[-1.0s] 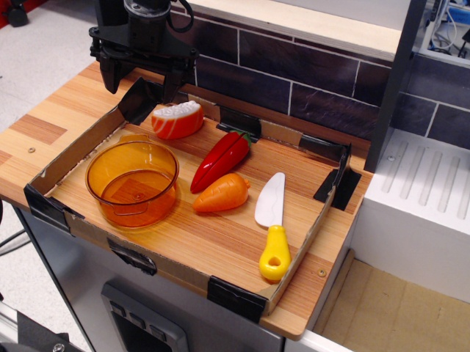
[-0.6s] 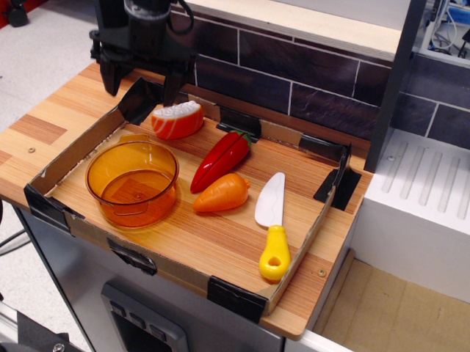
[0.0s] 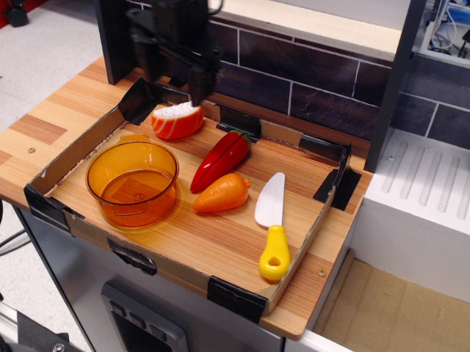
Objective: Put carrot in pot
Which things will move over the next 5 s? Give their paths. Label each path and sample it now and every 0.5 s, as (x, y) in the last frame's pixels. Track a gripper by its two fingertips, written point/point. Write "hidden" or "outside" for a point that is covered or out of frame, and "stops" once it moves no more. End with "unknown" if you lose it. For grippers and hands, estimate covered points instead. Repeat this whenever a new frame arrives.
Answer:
orange toy carrot: (222, 194) (222, 194) (222, 194) (222, 194) (221, 197) (221, 200) (220, 205) (177, 141) (131, 139) (137, 178) (141, 178)
black robot gripper: (151, 79)/(197, 104) (208, 108)/(232, 146) (228, 139)/(233, 181) (234, 163)/(230, 205) (232, 177)/(229, 215) (232, 190)/(229, 222) (230, 202)/(227, 231) (180, 138)/(188, 164) (137, 139)/(141, 166) (136, 151)/(133, 183) (134, 146)/(132, 185)

